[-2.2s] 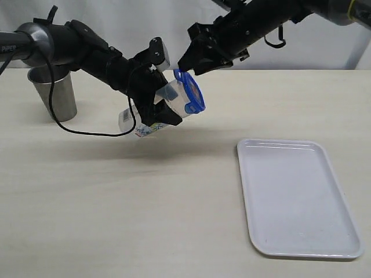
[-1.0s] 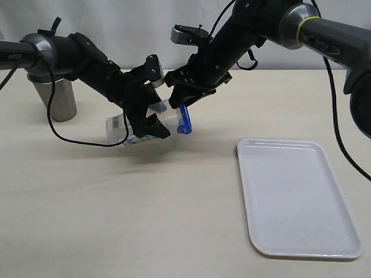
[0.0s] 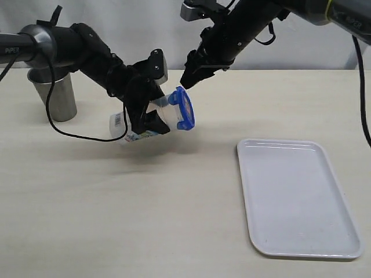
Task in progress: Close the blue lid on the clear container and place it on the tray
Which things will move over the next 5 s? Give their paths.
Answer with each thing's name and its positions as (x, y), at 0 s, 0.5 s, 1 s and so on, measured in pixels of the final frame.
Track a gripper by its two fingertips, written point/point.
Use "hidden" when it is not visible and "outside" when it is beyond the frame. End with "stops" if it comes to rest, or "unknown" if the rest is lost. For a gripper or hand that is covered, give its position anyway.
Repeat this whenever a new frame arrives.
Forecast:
clear container with blue lid: (154, 117) (144, 113) (148, 108) (155, 107) (160, 109) (162, 110) (161, 116) (157, 125) (157, 133) (159, 136) (173, 121)
robot's left gripper: (165, 105)/(166, 130) (164, 100)/(152, 127) (161, 99)/(137, 118) (172, 100)/(150, 121) (178, 103)/(158, 126) (180, 103)/(160, 127) (180, 106)/(161, 131) (179, 116)/(160, 141) (179, 125)/(160, 150) (180, 129)/(161, 155) (191, 109)/(183, 138)
robot's right gripper: (183, 85)/(197, 77) (194, 88)/(200, 72) (228, 77)/(234, 63) (207, 110)/(205, 93) (199, 122)/(197, 104) (203, 123)/(203, 107) (196, 126)/(195, 110) (190, 132)/(189, 122) (191, 140)/(189, 131) (192, 145)/(190, 136) (202, 111)/(201, 94)

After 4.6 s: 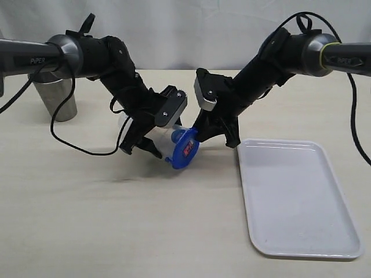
clear container with blue lid: (159, 137) (177, 117) (201, 104) (231, 93) (261, 82) (273, 97) (279, 118) (285, 132) (288, 122) (292, 112) (298, 125)
robot's left gripper: (181, 129)/(163, 155) (190, 105)/(185, 133) (209, 91)/(212, 118) (238, 56)/(242, 83) (269, 62)/(273, 91) (274, 86)/(277, 116) (279, 115)/(275, 151) (299, 129)/(263, 144) (307, 116)/(269, 123) (309, 113)/(271, 116) (302, 112)/(273, 137)
robot's right gripper: (194, 143)/(191, 134) (203, 103)/(203, 85) (229, 34)/(230, 32) (274, 13)/(276, 12) (283, 45)/(284, 45) (299, 24)/(300, 24) outside outside outside outside outside

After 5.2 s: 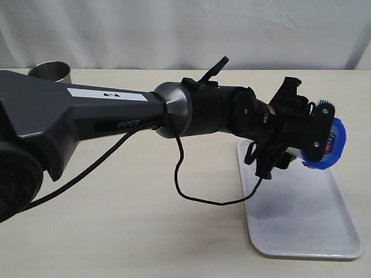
clear container with blue lid: (302, 138) (312, 134) (296, 149) (290, 156) stops
robot's left gripper: (305, 116)/(292, 152) (308, 120)/(321, 152) (292, 126)/(302, 153) (288, 141)/(290, 173) (285, 137)/(289, 175) (276, 143)/(274, 182) (236, 127)/(233, 158) (200, 75)/(200, 75) outside outside outside

